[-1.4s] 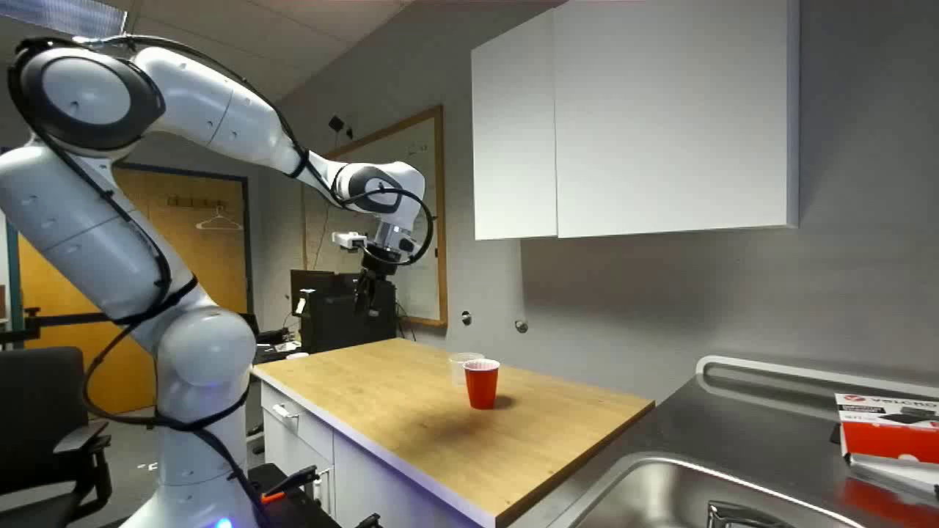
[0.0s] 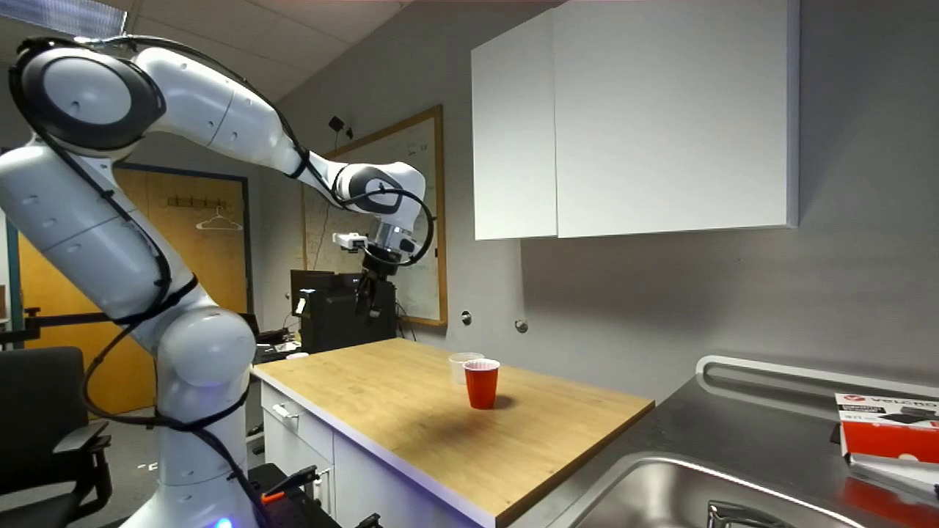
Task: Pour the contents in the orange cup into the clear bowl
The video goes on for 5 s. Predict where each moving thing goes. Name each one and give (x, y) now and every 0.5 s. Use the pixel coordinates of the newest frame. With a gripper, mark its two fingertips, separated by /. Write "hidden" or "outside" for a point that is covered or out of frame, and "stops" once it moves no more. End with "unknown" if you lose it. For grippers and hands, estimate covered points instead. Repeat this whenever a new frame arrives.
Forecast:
orange plastic cup: (481, 384) (481, 384) (481, 384) (481, 384) (481, 384) (481, 384) (481, 385) (479, 385) (478, 384) (476, 370) (469, 352)
gripper: (370, 326)/(359, 316) (397, 330)/(388, 320) (433, 336)/(428, 327) (462, 334)/(459, 327) (477, 350)/(475, 343) (477, 373)/(476, 365) (477, 387)/(477, 379) (476, 389)/(476, 386) (479, 380)/(479, 380) (476, 368)/(476, 367) (467, 348)/(467, 348)

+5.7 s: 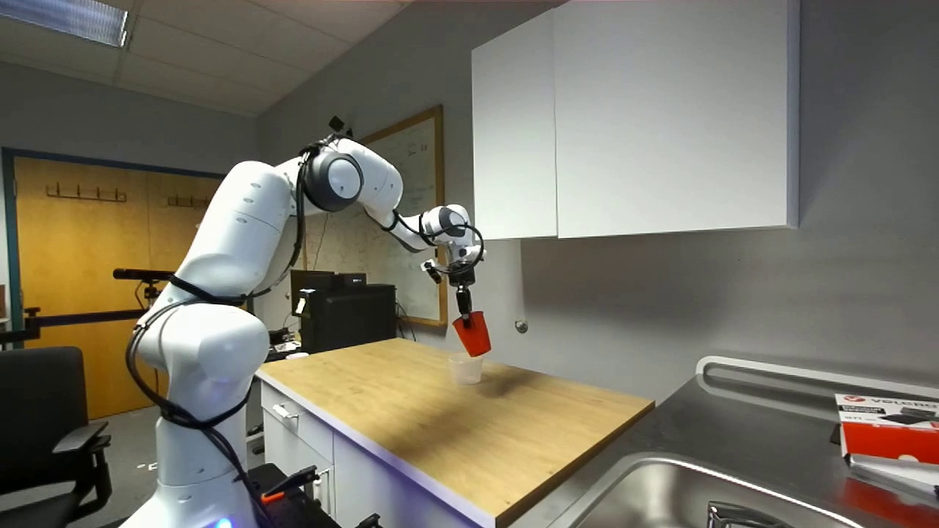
orange plastic cup: (472, 334) (477, 340) (476, 343) (468, 336) (463, 330) (471, 329) (478, 323) (485, 321) (493, 324) (501, 326) (491, 329)
gripper: (469, 326)/(469, 327) (476, 332)/(477, 332) (471, 334)/(472, 335) (460, 327)/(460, 328) (453, 320)/(453, 321) (461, 323)/(462, 323) (470, 315)/(470, 316) (474, 309)/(474, 309) (483, 310)/(484, 311) (492, 316)/(493, 316) (485, 328)/(485, 329)

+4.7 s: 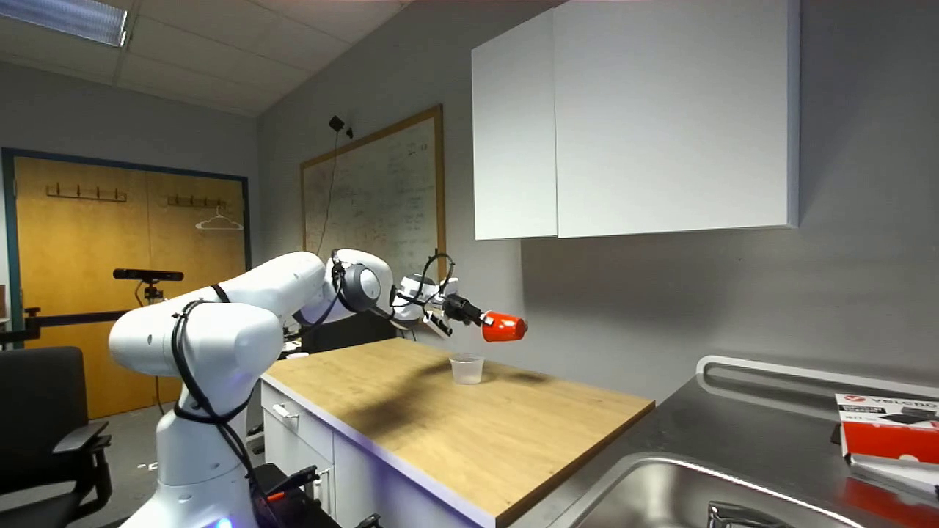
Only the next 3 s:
orange plastic cup: (503, 327) (484, 331) (465, 334) (467, 325) (476, 315) (490, 291) (502, 279)
red and yellow candy packet: hidden hidden (449, 349) (424, 381) stops
red and yellow candy packet: hidden hidden hidden hidden (458, 361) (445, 387) (445, 389)
gripper: (492, 319)/(493, 320) (476, 332)/(477, 332) (454, 328)/(455, 328) (456, 318)/(457, 319) (464, 310)/(465, 310) (478, 288)/(479, 288) (492, 258)/(493, 260)

